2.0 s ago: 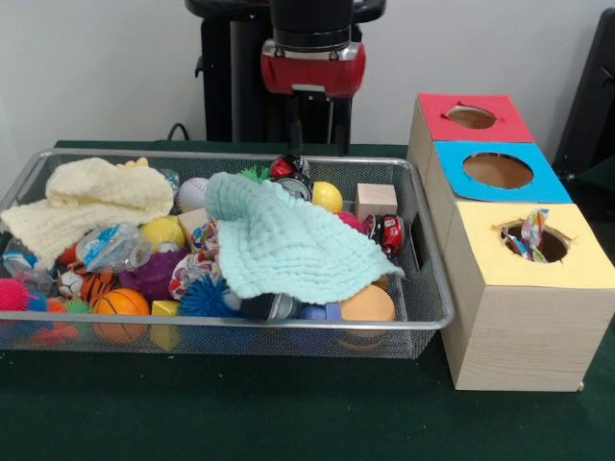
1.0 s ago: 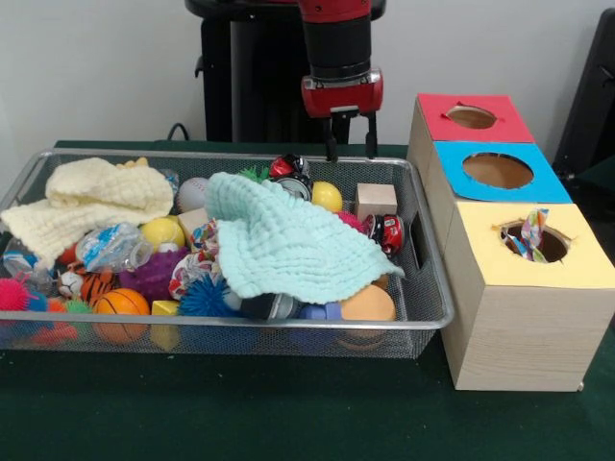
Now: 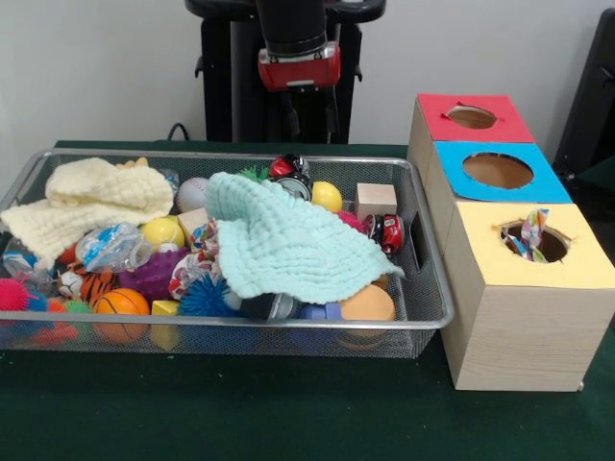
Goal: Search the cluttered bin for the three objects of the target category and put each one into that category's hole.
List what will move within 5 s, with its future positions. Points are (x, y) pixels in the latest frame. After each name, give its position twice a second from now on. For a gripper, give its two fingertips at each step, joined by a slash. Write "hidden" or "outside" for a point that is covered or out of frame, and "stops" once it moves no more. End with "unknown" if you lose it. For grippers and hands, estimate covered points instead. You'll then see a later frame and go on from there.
mint green cloth: (290, 242) (290, 242) (290, 242) (290, 242) (290, 242) (289, 243) (292, 254) stops
gripper: (324, 131)/(295, 134) (329, 117)/(300, 119) (339, 125)/(309, 127) (321, 153)/(290, 155) (267, 167)/(236, 166) (218, 204)/(186, 200) (192, 252)/(158, 248) (168, 272)/(133, 267) (147, 268)/(112, 263) (107, 246)/(71, 239) (93, 239)/(59, 232)

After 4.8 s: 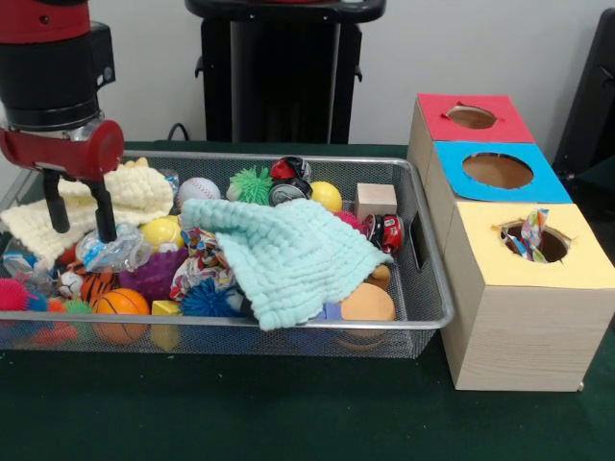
crushed clear plastic bottle: (113, 249) (113, 249) (112, 248) (111, 247) (106, 246) (101, 247) (100, 249) (100, 249) (100, 249) (100, 249) (110, 257)
gripper: (93, 241)/(58, 234) (113, 233)/(79, 228) (151, 230)/(118, 226) (171, 247)/(139, 245) (164, 249)/(133, 246) (158, 243)/(126, 240) (142, 233)/(109, 230) (146, 235)/(113, 233) (139, 241)/(108, 239) (120, 244)/(90, 241) (141, 256)/(110, 254)

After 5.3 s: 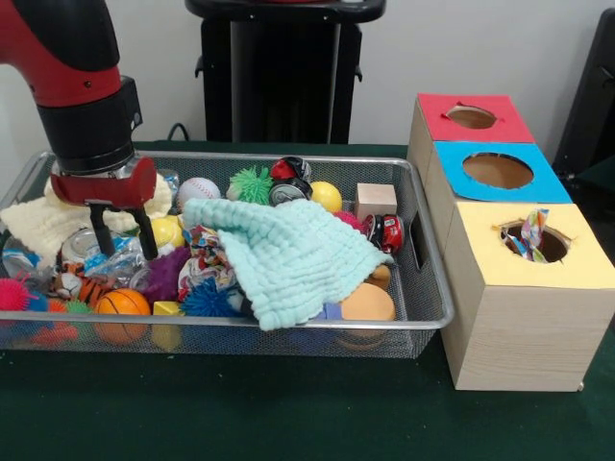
crushed clear plastic bottle: (117, 262) (118, 264) (122, 273) (125, 278) (126, 279) (126, 279) (125, 279) (123, 280) (120, 274) (116, 260) (115, 258)
gripper: (139, 260)/(107, 258) (139, 265)/(107, 263) (139, 279)/(108, 277) (115, 279)/(114, 279) (117, 281)/(116, 281) (119, 281)/(113, 281) (119, 283)/(113, 283) (118, 289)/(112, 288) (115, 285)/(108, 284) (116, 268)/(104, 267) (138, 270)/(103, 267)

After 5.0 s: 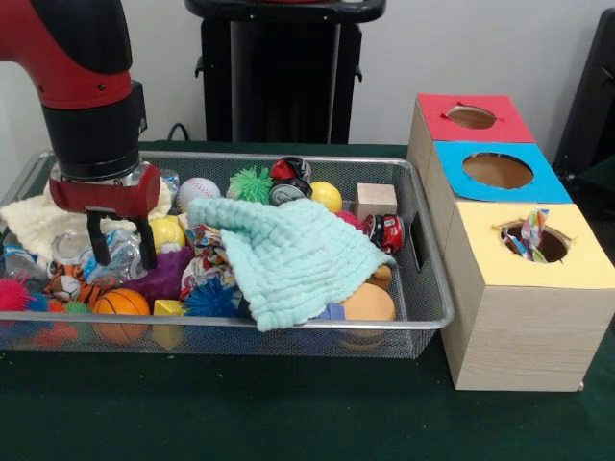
crushed clear plastic bottle: (115, 258) (126, 258) (140, 262) (118, 265) (115, 263) (110, 259) (103, 254) (93, 247) stops
gripper: (137, 270)/(102, 267) (156, 275)/(122, 273) (172, 286)/(139, 284) (158, 291)/(158, 291) (169, 295)/(169, 295) (189, 296)/(154, 296) (186, 292)/(151, 291) (169, 268)/(134, 266) (164, 258)/(129, 256) (166, 254)/(132, 252) (172, 259)/(139, 257)

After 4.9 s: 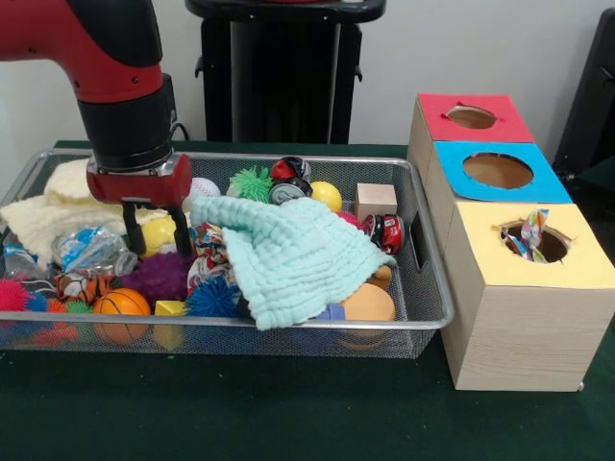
crushed clear plastic bottle: (92, 252) (91, 251) (90, 253) (88, 257) (88, 257) (88, 257) (88, 257) (88, 257) (88, 257) (89, 260) (90, 264)
gripper: (173, 257)/(140, 256) (163, 260)/(133, 259) (157, 258)/(126, 256) (153, 253)/(120, 252) (149, 239)/(115, 238) (148, 249)/(111, 251) (147, 262)/(108, 268) (147, 269)/(107, 276) (144, 274)/(105, 283) (130, 283)/(92, 293) (123, 296)/(85, 307)

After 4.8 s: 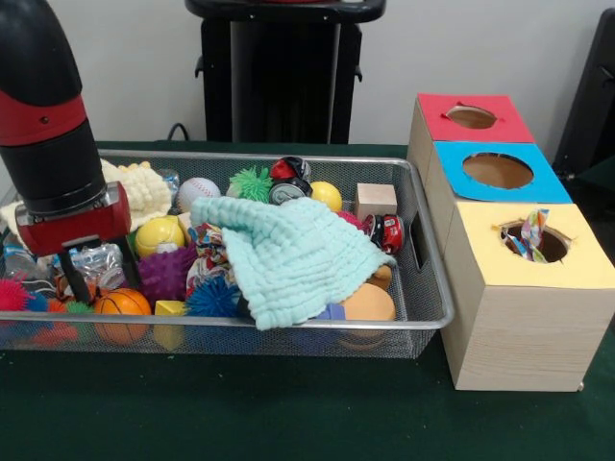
crushed clear plastic bottle: (90, 263) (90, 266) (90, 261) (89, 259) (97, 260) (108, 261) (113, 261) (115, 261) (116, 258) (113, 252) (108, 247)
gripper: (123, 293)/(86, 304) (123, 296)/(85, 307) (124, 288)/(86, 299) (120, 278)/(83, 289) (132, 284)/(96, 295) (148, 293)/(114, 305) (130, 301)/(130, 301) (137, 302)/(131, 304) (151, 297)/(116, 309) (142, 293)/(107, 305) (123, 280)/(87, 291)

